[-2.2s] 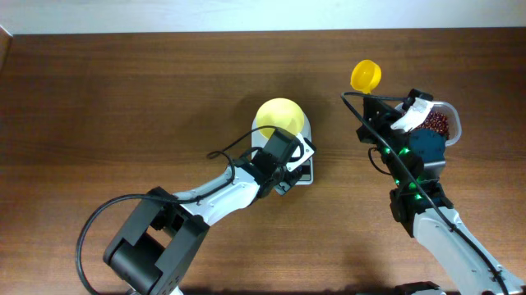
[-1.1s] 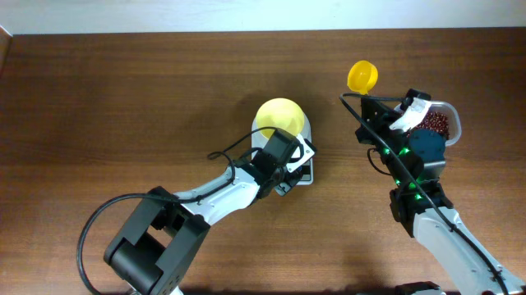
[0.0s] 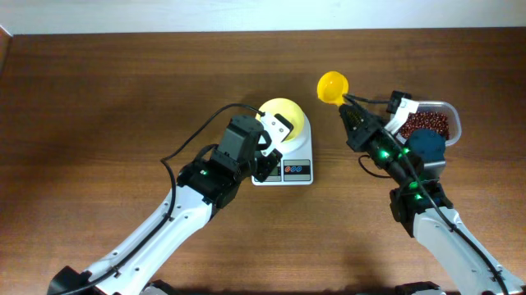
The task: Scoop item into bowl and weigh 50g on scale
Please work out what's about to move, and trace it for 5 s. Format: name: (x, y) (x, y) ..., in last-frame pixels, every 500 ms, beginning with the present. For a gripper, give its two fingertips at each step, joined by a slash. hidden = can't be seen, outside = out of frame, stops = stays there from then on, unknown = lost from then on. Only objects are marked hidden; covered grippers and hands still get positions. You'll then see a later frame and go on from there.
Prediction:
yellow measuring scoop: (334, 90) (344, 88) (373, 72) (381, 64) (372, 65) (372, 65) (372, 65) (367, 67) (357, 71) (322, 101) (318, 109)
robot's left gripper: (272, 142)/(272, 142) (272, 142)/(272, 142) (263, 153)/(263, 153) (287, 167)/(287, 167) (291, 169)/(291, 169) (290, 168)/(290, 168) (290, 168)/(290, 168) (264, 145)/(264, 145) (218, 159)/(252, 181) (212, 159)/(242, 191) (213, 157)/(243, 190)
robot's right gripper: (343, 107)/(343, 107) (351, 106)/(351, 106) (384, 84)/(385, 84) (385, 82)/(385, 82) (376, 85)/(376, 85) (376, 85)/(376, 85) (375, 85)/(375, 85) (375, 86)/(375, 86) (364, 90)/(364, 90) (333, 119)/(333, 118) (339, 121)/(339, 121)

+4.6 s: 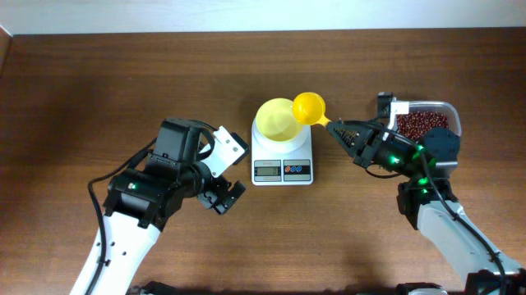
yellow measuring scoop: (312, 111) (320, 108) (322, 108) (327, 109) (350, 102) (355, 110) (373, 98) (412, 112) (431, 121) stops
robot's left gripper: (213, 155)/(243, 188) (211, 159)/(241, 192) (202, 156)/(231, 191) stops
robot's right gripper: (329, 125)/(329, 125) (339, 121)/(339, 121) (338, 121)/(339, 121) (337, 125)/(337, 124) (364, 119)/(364, 119) (370, 125)/(370, 125) (386, 117)/(386, 117) (442, 130)/(442, 130) (417, 130)/(417, 130) (432, 134)/(432, 134) (445, 132)/(445, 132)

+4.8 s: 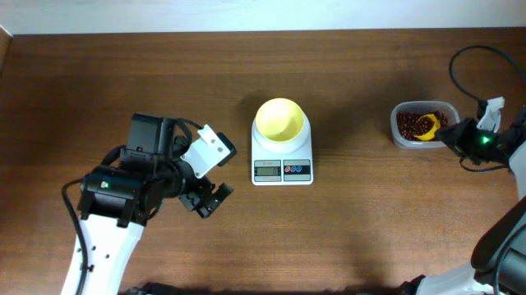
yellow measuring scoop: (428, 128) (429, 119) (416, 109) (347, 102) (322, 100) (306, 98) (301, 98) (297, 99) (298, 97) (296, 96) (294, 95)
robot's right gripper: (437, 132)/(437, 132) (448, 128)/(448, 128) (434, 118)/(434, 118) (362, 111)/(362, 111) (318, 111)/(318, 111) (320, 104)/(320, 104) (316, 105)/(316, 105) (315, 105)/(315, 105) (315, 103)/(315, 103) (307, 103)/(308, 103) (309, 102)/(309, 101)

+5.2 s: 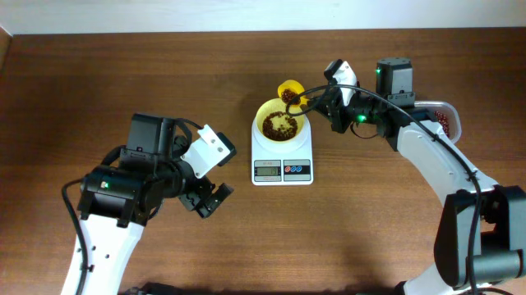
yellow measuring scoop: (293, 94) (290, 97) (288, 98) (289, 97) (336, 81) (365, 108) (382, 127) hidden hidden (415, 127) (414, 122)
robot's right gripper: (309, 102)/(309, 102) (301, 105)/(301, 105) (301, 110)/(301, 110) (300, 110)/(300, 109) (330, 97)/(330, 97) (375, 122)/(375, 122) (381, 131)/(382, 131) (420, 125)/(421, 125) (406, 130)/(406, 130) (417, 130)/(417, 131) (426, 128)/(427, 129)

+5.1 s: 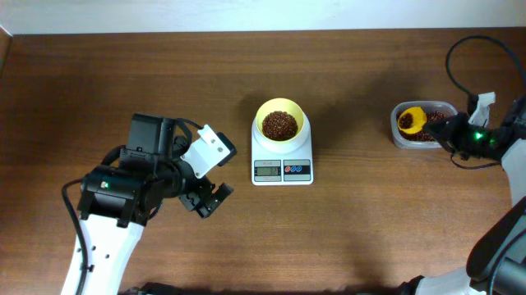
yellow measuring scoop: (413, 120) (400, 108) (362, 101) (324, 95) (301, 93) (293, 94) (291, 97) (289, 101) (288, 102) (284, 106) hidden
robot's right gripper: (424, 126)/(424, 126) (415, 117)/(415, 117) (355, 113)/(355, 113) (324, 100)/(324, 100) (307, 103)/(308, 103) (302, 107)/(302, 107) (305, 108)/(305, 108) (302, 110)/(302, 110) stops

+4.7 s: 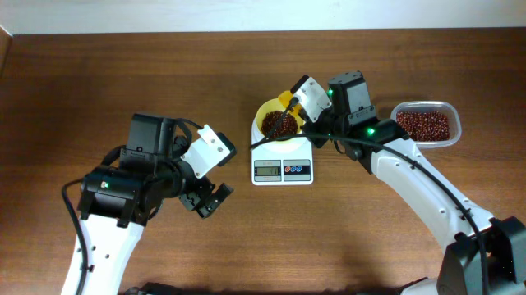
yellow measuring scoop: (289, 102) hidden hidden hidden hidden (421, 120) (426, 123) (420, 113) (353, 97) (292, 99) (287, 101)
robot's right gripper: (301, 113)/(301, 113) (301, 109)/(301, 109) (379, 91)/(379, 91) (434, 115)/(435, 115) (410, 127)/(411, 127) (421, 130)/(422, 130) (427, 127)/(427, 127) (443, 122)/(443, 122) (362, 96)/(362, 96) (302, 110)/(302, 110) (303, 109)/(303, 109)

